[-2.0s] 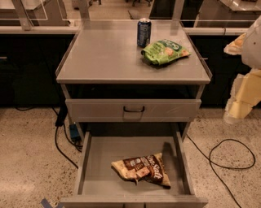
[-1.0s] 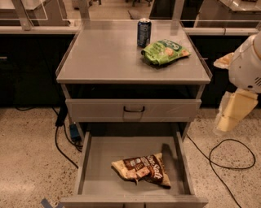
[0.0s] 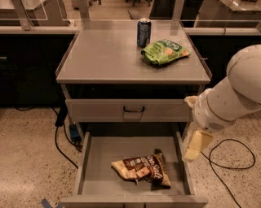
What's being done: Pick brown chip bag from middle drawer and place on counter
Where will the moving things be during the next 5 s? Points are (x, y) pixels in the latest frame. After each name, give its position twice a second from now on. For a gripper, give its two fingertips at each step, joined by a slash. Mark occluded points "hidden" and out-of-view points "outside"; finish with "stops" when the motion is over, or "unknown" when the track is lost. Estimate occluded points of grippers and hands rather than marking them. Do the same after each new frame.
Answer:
robot gripper: (185, 99)/(187, 160) (184, 101)/(186, 162) (182, 108)/(184, 167) (177, 117)/(179, 173) (172, 126)/(173, 178) (168, 129)/(170, 179) (162, 133)/(164, 182) (158, 140)/(160, 187) (155, 148)/(155, 193) (154, 148)/(155, 193) (149, 148)/(150, 192)

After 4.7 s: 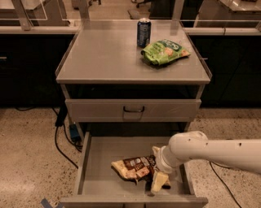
brown chip bag: (143, 169) (143, 169) (143, 170) (143, 170) (143, 171) (142, 173) (142, 173) (142, 174) (139, 169) (137, 158) (136, 153)
robot gripper: (153, 147)/(154, 193) (148, 149)/(149, 191) (144, 152)/(145, 191) (143, 156)/(142, 191) (142, 159)/(141, 187) (141, 163)/(140, 180) (140, 165)/(140, 177) (140, 164)/(139, 175) (137, 158)/(137, 169) (134, 148)/(134, 158) (134, 143)/(134, 154)

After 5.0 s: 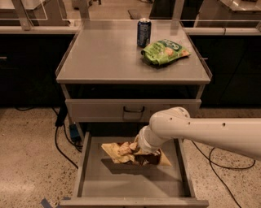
brown chip bag: (136, 153) (137, 144) (136, 135) (136, 127) (136, 118) (135, 103) (134, 90) (133, 80) (133, 73) (131, 69) (128, 69)
robot gripper: (134, 143)/(134, 154) (135, 132)/(135, 144) (135, 123)/(135, 135) (134, 114)/(134, 126) (134, 105)/(134, 117) (133, 88)/(133, 103) (132, 72)/(132, 89) (131, 61)/(131, 78) (130, 53)/(131, 72) (128, 49)/(129, 68) (126, 50)/(126, 68)

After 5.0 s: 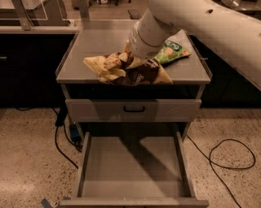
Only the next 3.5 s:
brown chip bag: (128, 69) (119, 66) (110, 63) (109, 61) (109, 61) (109, 61) (109, 62) (110, 63)
robot gripper: (126, 50)/(126, 68) (116, 48)/(118, 65) (107, 46)/(109, 62) (107, 43)/(109, 60) (107, 45)/(109, 61) (107, 45)/(109, 61) (105, 45)/(111, 64) (101, 38)/(118, 72)

